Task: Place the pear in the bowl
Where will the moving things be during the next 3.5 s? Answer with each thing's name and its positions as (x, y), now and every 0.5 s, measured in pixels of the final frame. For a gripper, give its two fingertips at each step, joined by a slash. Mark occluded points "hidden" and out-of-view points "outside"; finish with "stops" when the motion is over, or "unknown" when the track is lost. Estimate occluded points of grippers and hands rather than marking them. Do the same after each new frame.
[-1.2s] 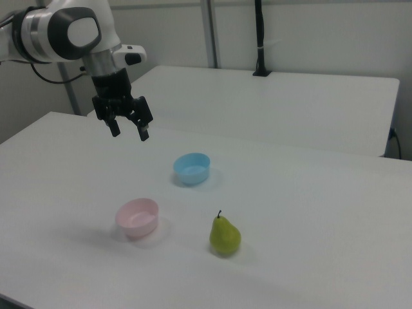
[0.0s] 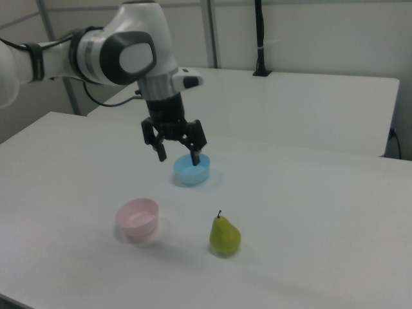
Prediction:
green pear: (225, 236) (225, 236) (225, 236) (215, 233) (183, 222) (151, 211) (135, 208) (138, 213)
gripper: (195, 163)/(165, 160) (226, 201)/(195, 197) (238, 230)/(208, 225) (239, 236)/(214, 233) (208, 205)/(182, 202) (147, 193)/(126, 190) (147, 211)/(128, 209) (149, 199)/(124, 197)

